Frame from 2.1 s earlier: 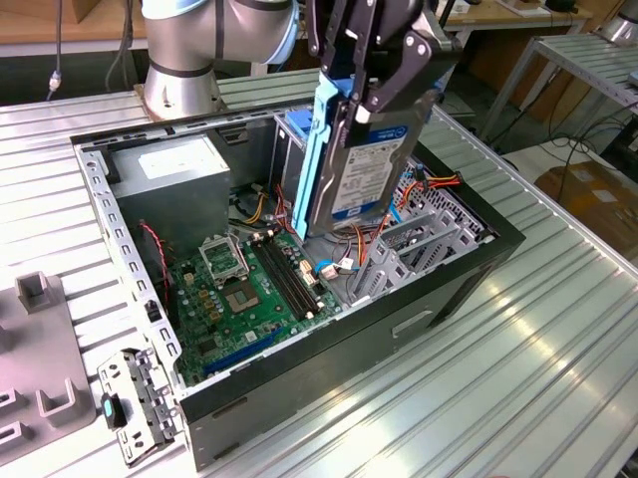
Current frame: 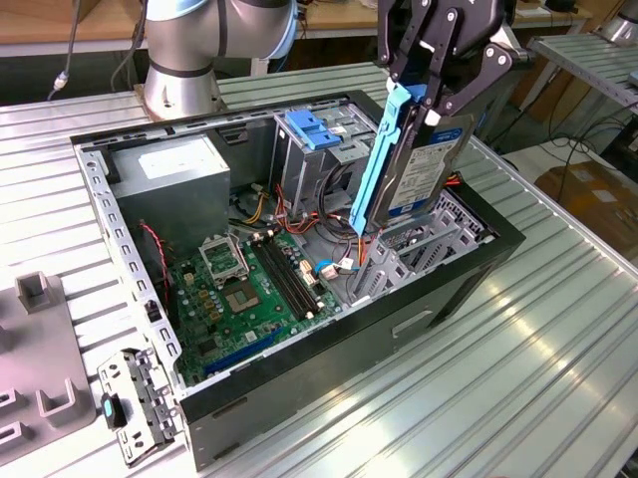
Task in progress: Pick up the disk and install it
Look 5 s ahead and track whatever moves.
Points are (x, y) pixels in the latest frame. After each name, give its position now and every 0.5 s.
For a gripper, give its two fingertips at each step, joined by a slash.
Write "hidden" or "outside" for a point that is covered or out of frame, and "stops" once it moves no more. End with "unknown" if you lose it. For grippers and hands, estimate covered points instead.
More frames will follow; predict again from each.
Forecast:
hard disk in blue caddy: (415, 163) (416, 163) (417, 162) (417, 162) (420, 162) (425, 162) (429, 161) (431, 161) (431, 162) stops
gripper: (397, 125)/(417, 143) (399, 125)/(419, 142) (399, 125)/(419, 142) (399, 125)/(419, 142) (407, 124)/(427, 141) (413, 124)/(433, 141) (415, 124)/(435, 141) (415, 124)/(435, 141) (415, 124)/(435, 141) (419, 126)/(439, 142) (423, 132)/(442, 148)

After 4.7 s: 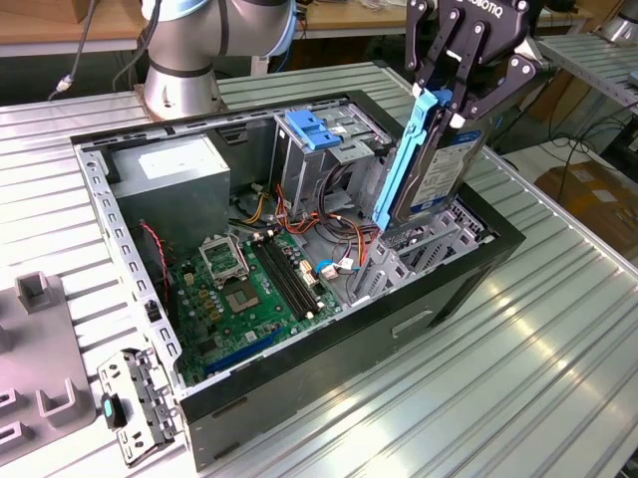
hard disk in blue caddy: (433, 163) (434, 168) (435, 172) (437, 176) (436, 179) (436, 182) (435, 185) stops
gripper: (421, 128)/(441, 144) (422, 135)/(441, 151) (425, 138)/(443, 154) (427, 140)/(445, 156) (425, 144)/(444, 160) (425, 148)/(444, 163) (426, 150)/(444, 166) stops

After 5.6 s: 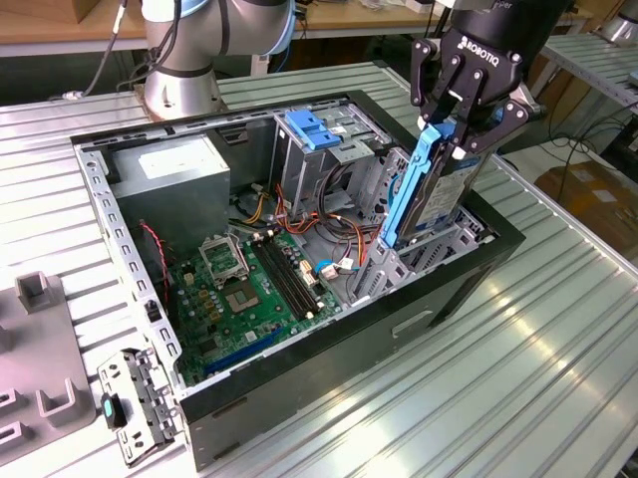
hard disk in blue caddy: (435, 188) (428, 203) (421, 219) (414, 234) (407, 249) (404, 255) stops
gripper: (425, 154)/(443, 170) (425, 154)/(443, 170) (425, 154)/(443, 170) (423, 151)/(446, 172) (420, 156)/(443, 176) (415, 168)/(436, 187) (419, 185)/(424, 190) (419, 194)/(420, 194) (418, 203)/(418, 204) stops

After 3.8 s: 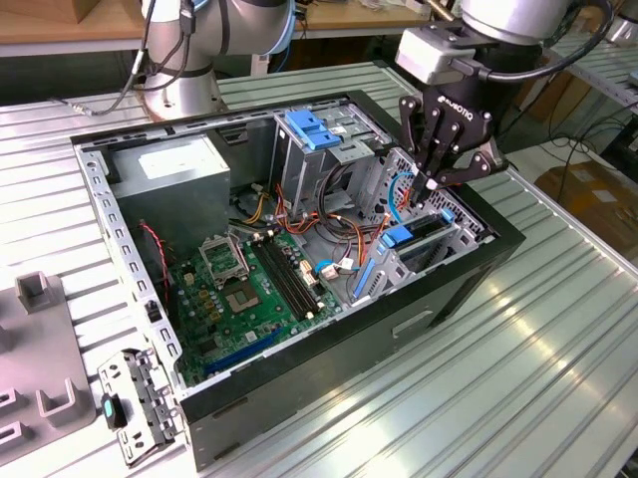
gripper: (419, 199)/(420, 199) (418, 204)/(418, 204) (418, 204)/(418, 204) (418, 204)/(418, 204) (422, 202)/(422, 203) (425, 201)/(426, 201) (426, 201)/(426, 201) (427, 199)/(428, 199) (428, 198)/(429, 198) stops

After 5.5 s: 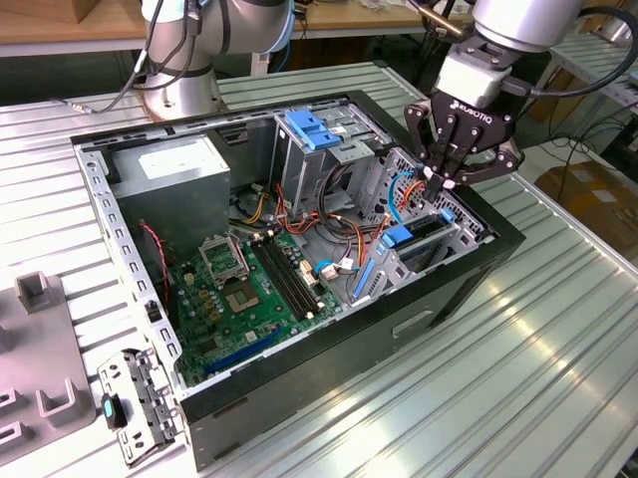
gripper: (432, 195)/(433, 195) (432, 193)/(433, 193) (433, 188)/(434, 188) (443, 185)/(443, 185) (452, 181)/(452, 181) (459, 178)/(460, 179) (461, 174)/(472, 179) (460, 171)/(477, 179) (461, 172)/(478, 178) (464, 170)/(480, 176) (465, 168)/(481, 173)

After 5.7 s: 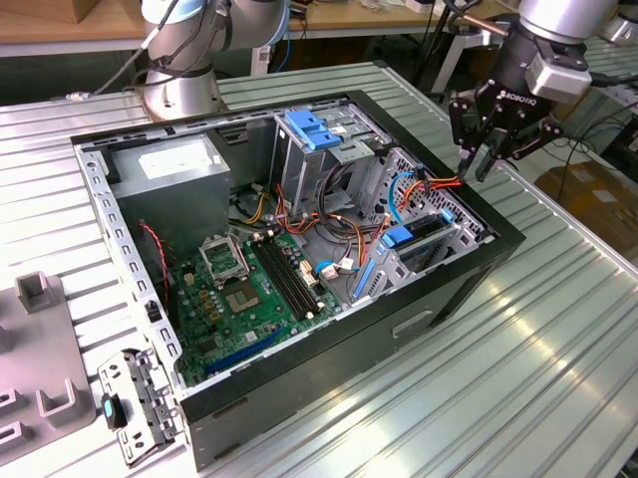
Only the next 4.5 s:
gripper: (463, 170)/(479, 174) (458, 171)/(474, 174) (457, 173)/(473, 175) (454, 176)/(469, 178) (458, 177)/(463, 177) (460, 174)/(465, 174) (460, 173)/(465, 174) (459, 174)/(464, 174) (456, 175)/(461, 176) (453, 176)/(458, 177)

